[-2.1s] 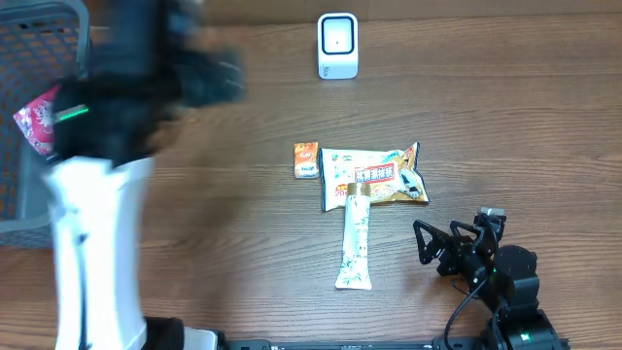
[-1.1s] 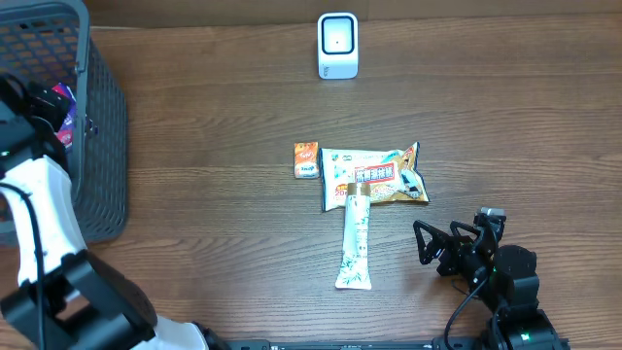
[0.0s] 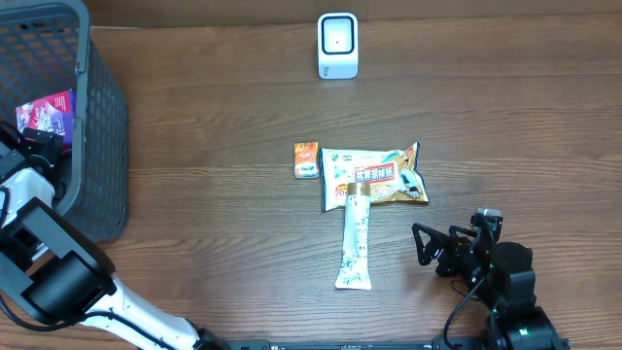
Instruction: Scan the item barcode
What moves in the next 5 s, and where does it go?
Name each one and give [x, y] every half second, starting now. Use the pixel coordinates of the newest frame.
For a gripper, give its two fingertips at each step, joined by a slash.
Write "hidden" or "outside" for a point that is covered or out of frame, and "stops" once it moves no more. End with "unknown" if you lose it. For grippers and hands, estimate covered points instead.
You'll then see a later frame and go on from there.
purple and pink pad pack: [47, 122] [47, 122] [47, 122] [47, 123] [45, 127] [60, 117] [116, 93] [180, 123] [247, 181] [283, 212] [283, 212]
robot's left gripper: [34, 183]/[45, 141] [33, 175]/[44, 133] [25, 165]/[36, 122] [38, 165]/[46, 133] [44, 151]/[44, 151] outside [58, 75]/[58, 75] [189, 125]/[189, 125] [259, 200]/[260, 200] [224, 186]/[270, 179] [181, 105]/[238, 94]
robot's right gripper: [413, 228]/[448, 229] [413, 230]/[448, 232] [413, 230]/[448, 232] [413, 230]/[448, 232] [413, 230]/[448, 232] [413, 230]/[448, 233] [412, 216]/[445, 215] [412, 210]/[444, 205] [410, 211]/[442, 205] [414, 206]/[449, 204] [374, 187]/[410, 188]

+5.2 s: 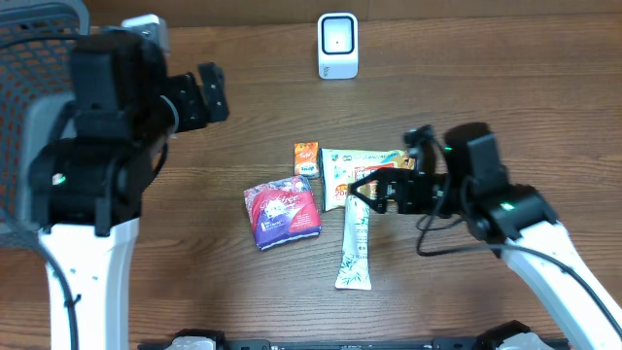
purple and pink pad pack: [283, 212] [283, 212] [283, 212] [283, 212] [283, 212] [287, 217] [342, 180] [343, 138] [327, 140] [295, 187] [280, 215]
white tube with gold cap: [356, 237] [356, 237] [361, 237] [366, 236] [371, 235] stops
robot's left gripper: [150, 89]/[213, 75] [122, 109]/[187, 92] [120, 113]/[186, 96] [119, 115]/[185, 98] [111, 122]/[178, 106] [110, 123]/[177, 106] [106, 121]/[173, 104] [85, 109]/[149, 78] [80, 92]/[140, 55] stops
robot's right gripper: [348, 192]/[379, 192] [300, 229]/[331, 225] [293, 222]/[325, 220] [296, 214]/[329, 211] [297, 220]/[314, 219] [307, 224]/[312, 223] [371, 179]/[377, 177] [366, 139]/[371, 137] [338, 151]/[341, 148] [313, 187]/[314, 184] [280, 243]/[284, 222]

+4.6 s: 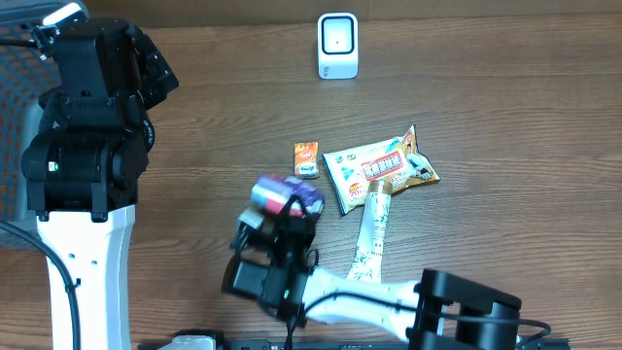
purple and pink pad pack: [288, 198] [278, 220] [279, 236] [278, 245] [278, 247] [278, 247] [279, 248] [280, 249] [296, 229] [302, 214] [301, 209]
robot's left gripper: [79, 91]/[140, 55] [79, 92]/[140, 55] [79, 92]/[139, 56] [79, 95]/[139, 59] [80, 101]/[141, 65] [80, 101]/[141, 65] [75, 102]/[136, 66] [73, 102]/[134, 66] [73, 102]/[134, 66] [83, 99]/[143, 66] [85, 98]/[145, 65]
robot's right gripper: [300, 202]/[303, 196] [281, 255]/[286, 224] [291, 281]/[309, 246] [262, 284]/[308, 258] [278, 229]/[326, 233] [287, 244]/[331, 246] [273, 255]/[317, 253] [297, 261]/[305, 261] [322, 244]/[322, 244] [302, 206]/[316, 185] [273, 211]/[311, 186]

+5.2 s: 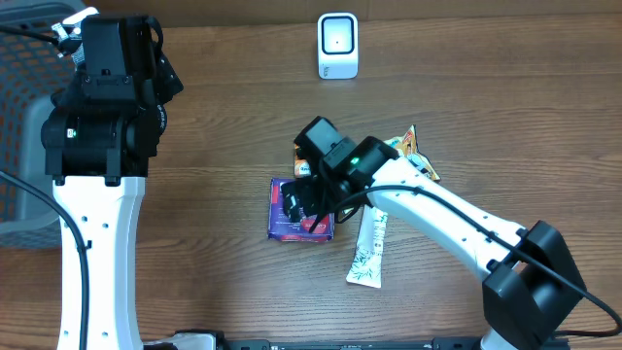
white tube with gold cap: [371, 235] [371, 235] [371, 235] [371, 235] [371, 235] [371, 235] [371, 235] [374, 237] [388, 244] stops
robot's right gripper: [288, 211]/[331, 202] [298, 210]/[342, 215] [296, 221]/[336, 226] [304, 228]/[322, 230] [311, 230]/[315, 230] [323, 217]/[335, 215] [310, 221]/[352, 223] [315, 217]/[353, 231] [324, 211]/[355, 233] [324, 217]/[334, 224] [316, 216]/[339, 226]

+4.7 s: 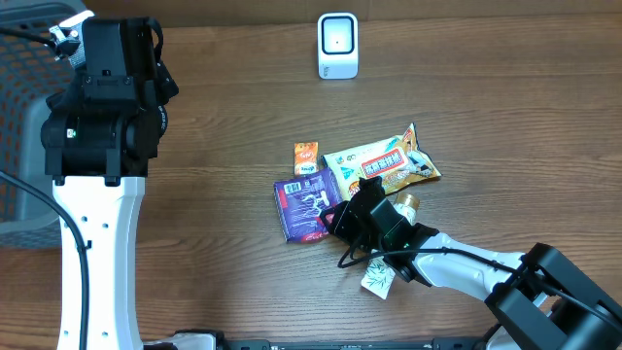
purple and pink pad pack: [308, 206] [307, 206] [307, 206] [307, 206] [307, 206] [307, 206] [303, 208] [301, 206] [311, 184] [326, 154] [342, 128]
white tube with gold cap: [391, 246] [391, 246] [398, 250] [404, 252] stops
robot's right gripper: [324, 218]/[330, 221] [315, 215]/[347, 231] [326, 210]/[350, 232] [340, 211]/[358, 232] [331, 210]/[346, 227] [332, 216]/[340, 224] [329, 218]/[330, 218] [323, 219]/[324, 219] [337, 196]/[337, 196] [355, 146]/[355, 146] [375, 120]/[375, 120]

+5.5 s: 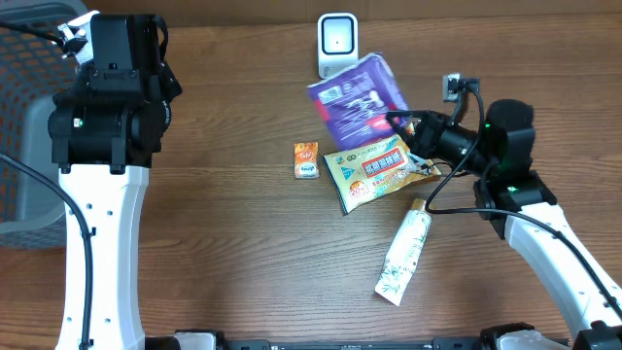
purple and pink pad pack: [358, 101] [408, 19] [388, 14] [360, 18] [347, 26] [343, 28] [339, 29] [355, 21] [486, 3] hidden hidden
robot's right gripper: [390, 115]/[390, 115] [430, 38]/[431, 38] [398, 30]/[398, 30] [369, 37]/[369, 37] [358, 39]/[358, 39] [350, 48]/[350, 47] [353, 42]/[353, 42] [362, 41]/[362, 41] outside [614, 104]/[614, 104] outside

